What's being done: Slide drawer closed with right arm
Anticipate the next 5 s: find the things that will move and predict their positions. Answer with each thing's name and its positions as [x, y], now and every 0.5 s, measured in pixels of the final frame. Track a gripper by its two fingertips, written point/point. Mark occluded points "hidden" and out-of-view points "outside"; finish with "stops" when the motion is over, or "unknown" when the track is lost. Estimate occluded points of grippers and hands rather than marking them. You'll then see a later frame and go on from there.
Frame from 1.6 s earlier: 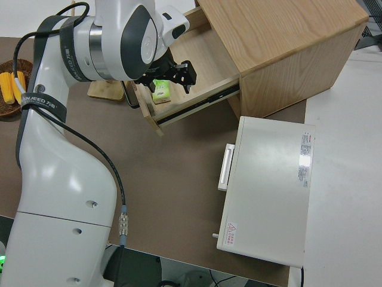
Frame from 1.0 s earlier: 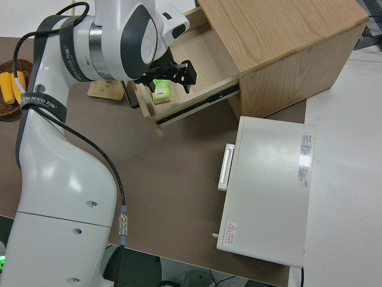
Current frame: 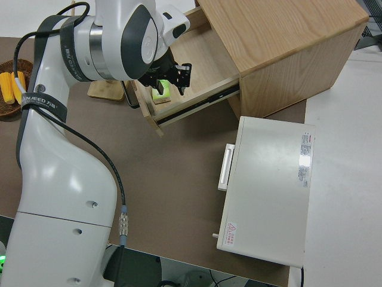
black robot gripper: [161, 94]/[182, 94] [164, 94]/[178, 94] [166, 93]/[174, 94] [164, 93]/[167, 93] [142, 90]/[145, 91] [100, 95]/[103, 93] [87, 99]/[90, 96] [89, 102]/[92, 99] [94, 106]/[97, 103] [99, 112]/[103, 110] [111, 108]/[114, 106]

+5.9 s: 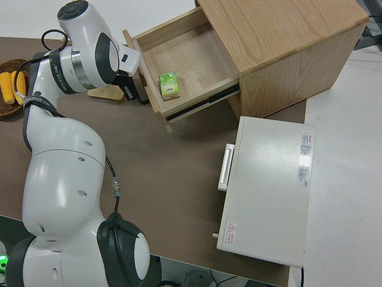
wooden drawer with black handle: [186, 65] [202, 58] [214, 53] [226, 48] [237, 43] [247, 38] [254, 35] [258, 33] stops
small green box: [169, 85] [185, 79] [197, 73] [209, 67] hidden hidden hidden hidden hidden hidden hidden
black robot gripper: [133, 100]/[137, 98] [148, 91]/[151, 89] [161, 87]/[165, 85] [175, 84]/[179, 82] [187, 82]/[191, 79] [199, 80]/[203, 77] [207, 79]/[210, 76] [210, 79]/[213, 76] [207, 78]/[210, 75] [192, 79]/[195, 77] [170, 87]/[173, 86]

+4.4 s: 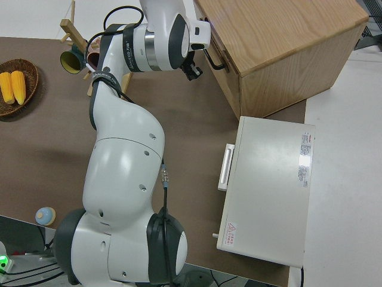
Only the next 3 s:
black robot gripper: [196, 78]/[199, 75] [174, 85]/[177, 84] [152, 93]/[155, 93] [157, 100]/[160, 100] [159, 102]/[169, 103] [153, 100]/[178, 101] [149, 99]/[183, 100]

